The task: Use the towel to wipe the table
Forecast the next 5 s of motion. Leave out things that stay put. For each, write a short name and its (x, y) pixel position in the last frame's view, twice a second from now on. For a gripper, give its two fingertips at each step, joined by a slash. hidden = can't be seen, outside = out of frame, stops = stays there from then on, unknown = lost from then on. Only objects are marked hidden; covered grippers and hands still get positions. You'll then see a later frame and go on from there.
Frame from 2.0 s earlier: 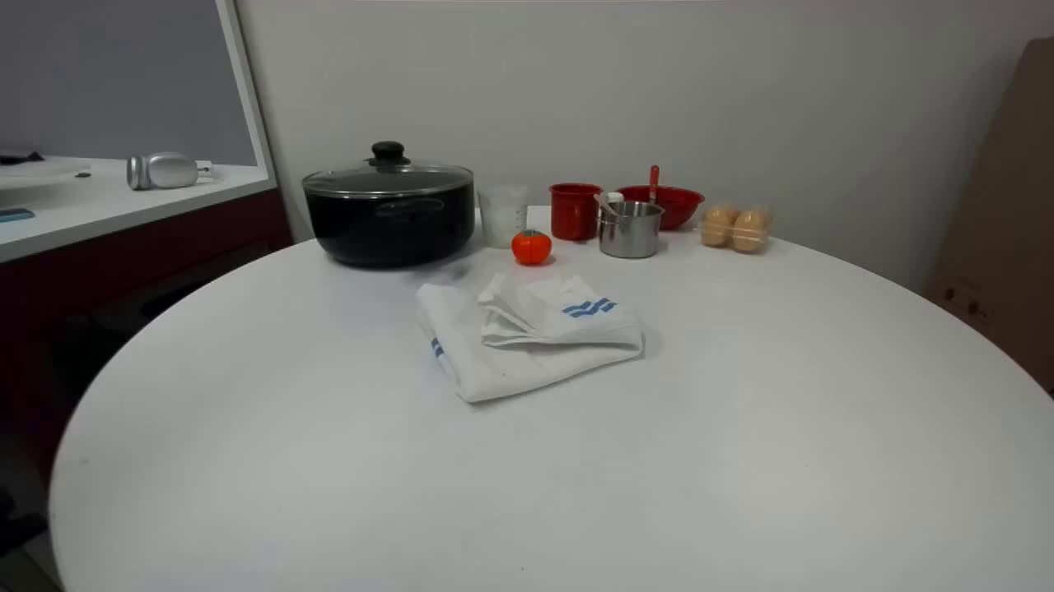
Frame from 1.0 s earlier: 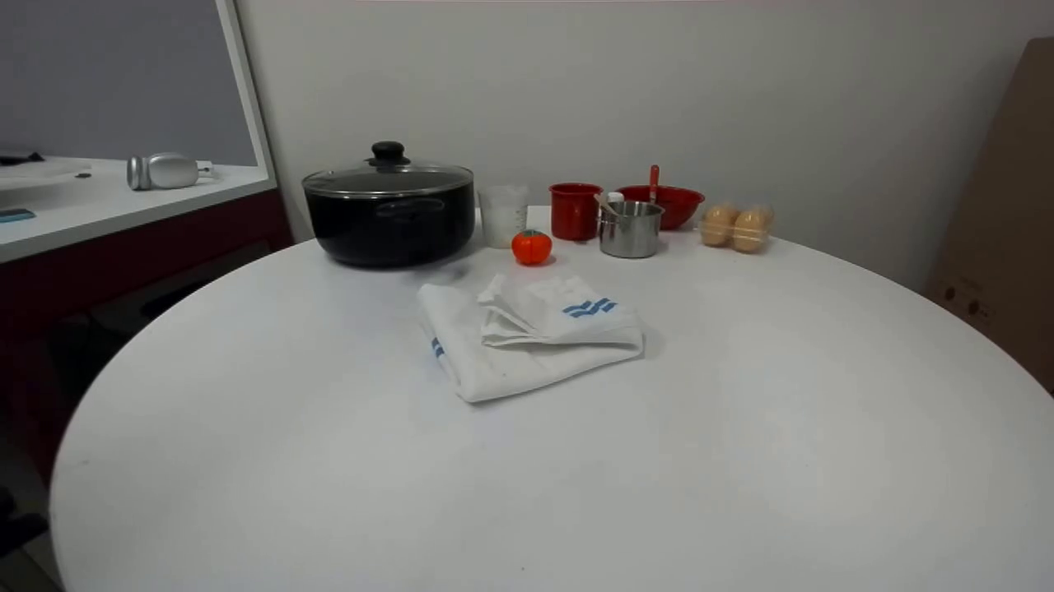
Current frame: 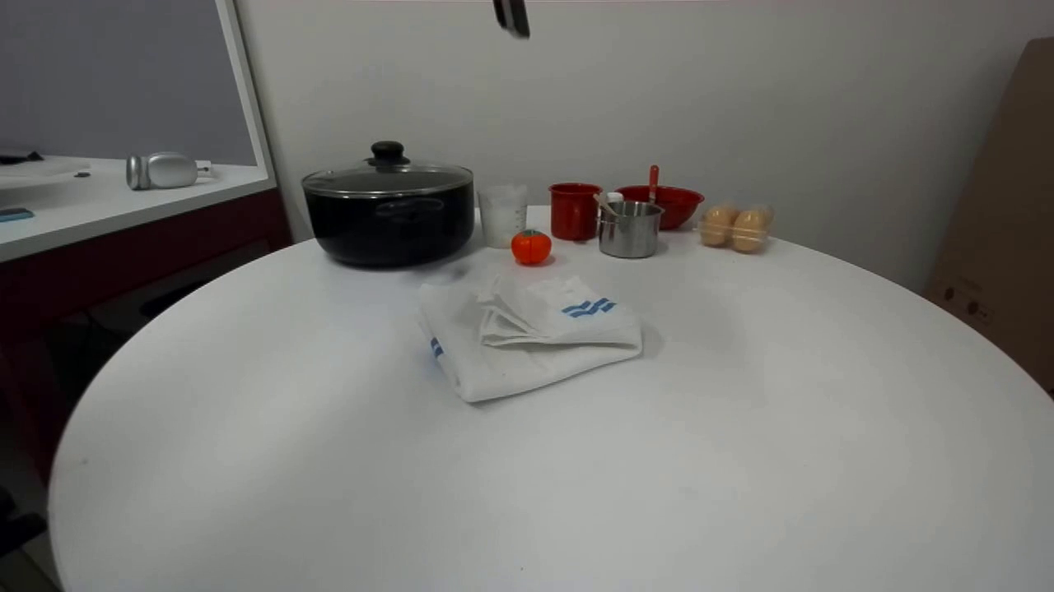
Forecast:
white towel with blue stripes: (524, 334) (524, 334) (524, 334) (524, 334) (524, 334) (525, 336) (571, 361) (658, 407) (658, 433) (401, 418) (173, 417)
gripper: outside/(529, 36) (595, 141)/(480, 163) (579, 217)/(477, 234) (589, 252)/(506, 275) (571, 304)/(494, 324) (560, 327)/(526, 336) (591, 348)/(585, 349) (751, 425)/(743, 426) (688, 429)/(680, 429) (438, 412)/(431, 413) (205, 408)/(197, 409)

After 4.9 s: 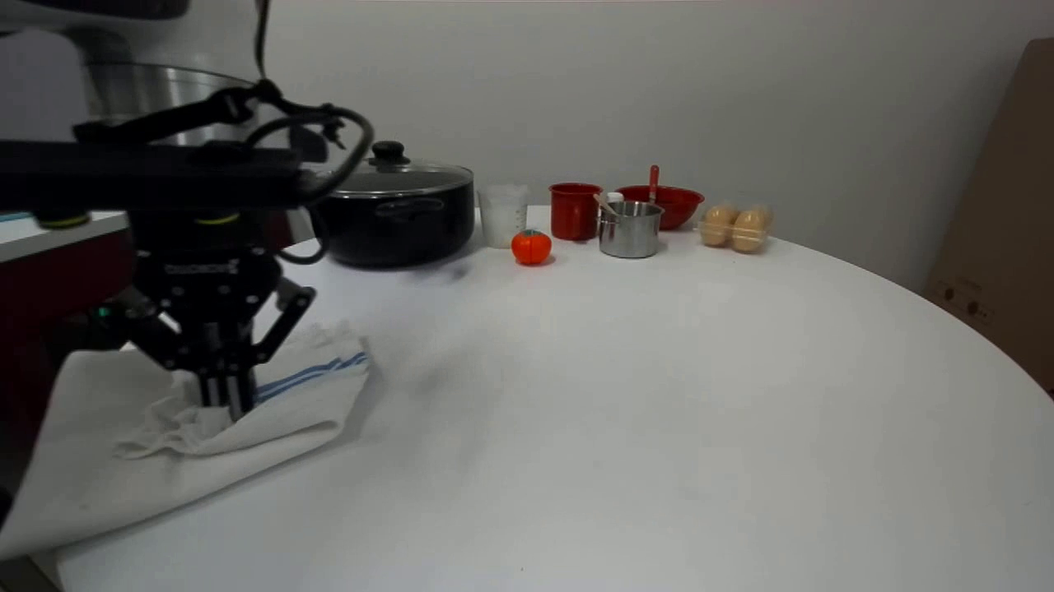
white towel with blue stripes: (184, 426) (193, 400) (403, 412) (598, 466) (665, 476) (718, 483) (517, 421) (363, 386) (309, 359) (407, 345) (504, 330)
gripper: (256, 415)/(248, 416) (223, 373)/(215, 374) (454, 376)/(447, 376) (654, 452)/(644, 449) (763, 466)/(752, 462) (799, 494)/(788, 489) (548, 427)/(541, 426) (374, 379)/(367, 379) (344, 322)/(338, 323) (458, 264)/(453, 265) (533, 302)/(529, 302)

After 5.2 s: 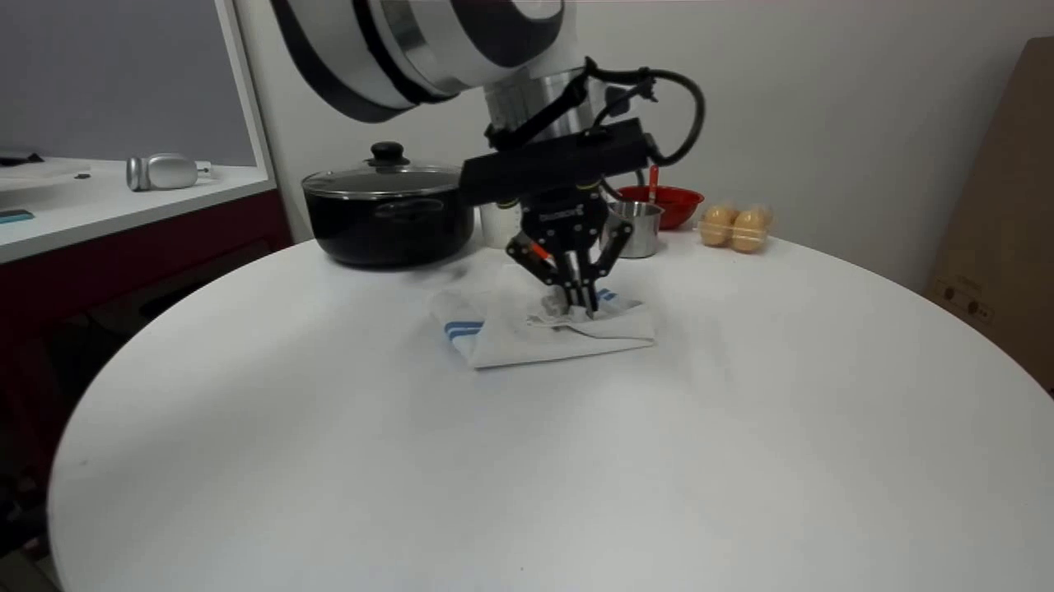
white towel with blue stripes: (543, 324) (725, 355) (825, 377) (700, 349) (493, 315) (355, 318) (284, 338) (362, 355) (626, 386) (857, 441) (824, 439)
gripper: (591, 311)/(586, 312) (800, 321)/(793, 321) (914, 362)/(904, 362) (728, 341)/(722, 341) (524, 307)/(519, 307) (342, 316)/(337, 317) (244, 333)/(238, 335) (404, 331)/(399, 333) (673, 345)/(666, 346) (971, 424)/(958, 423) (869, 407)/(859, 406)

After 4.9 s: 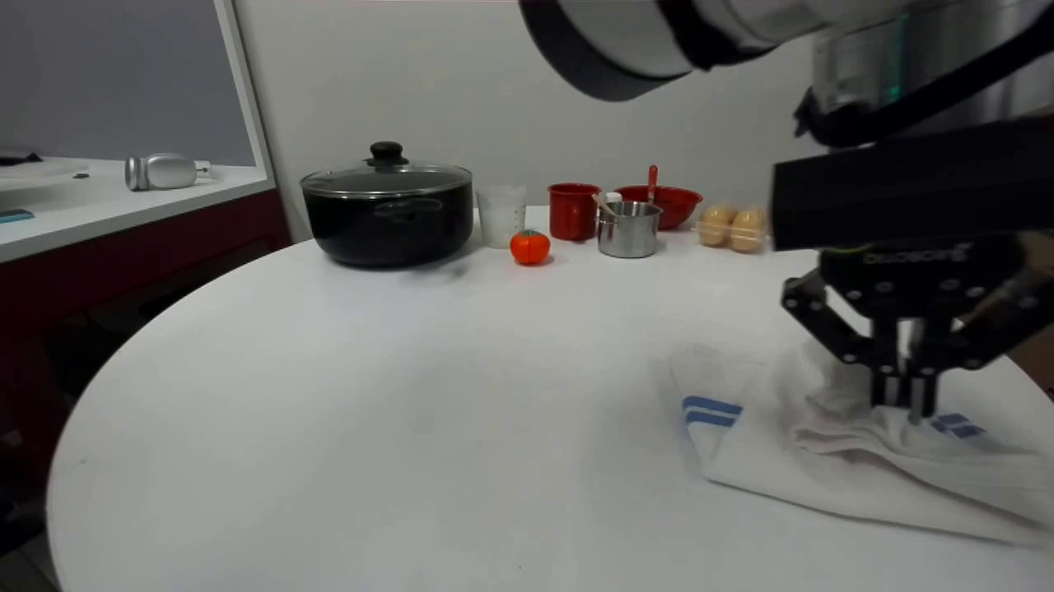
white towel with blue stripes: (860, 442) (591, 415) (323, 388) (199, 393) (373, 419) (592, 456) (796, 474) (682, 413) (455, 340) (373, 326) (467, 354)
gripper: (920, 414)/(909, 413) (597, 370)/(591, 370) (365, 366)/(359, 366) (214, 386)/(207, 387) (378, 392)/(372, 392) (663, 435)/(655, 433) (907, 447)/(894, 445) (736, 405)/(728, 403) (469, 330)/(464, 330) (387, 319)/(382, 319) (525, 333)/(513, 333)

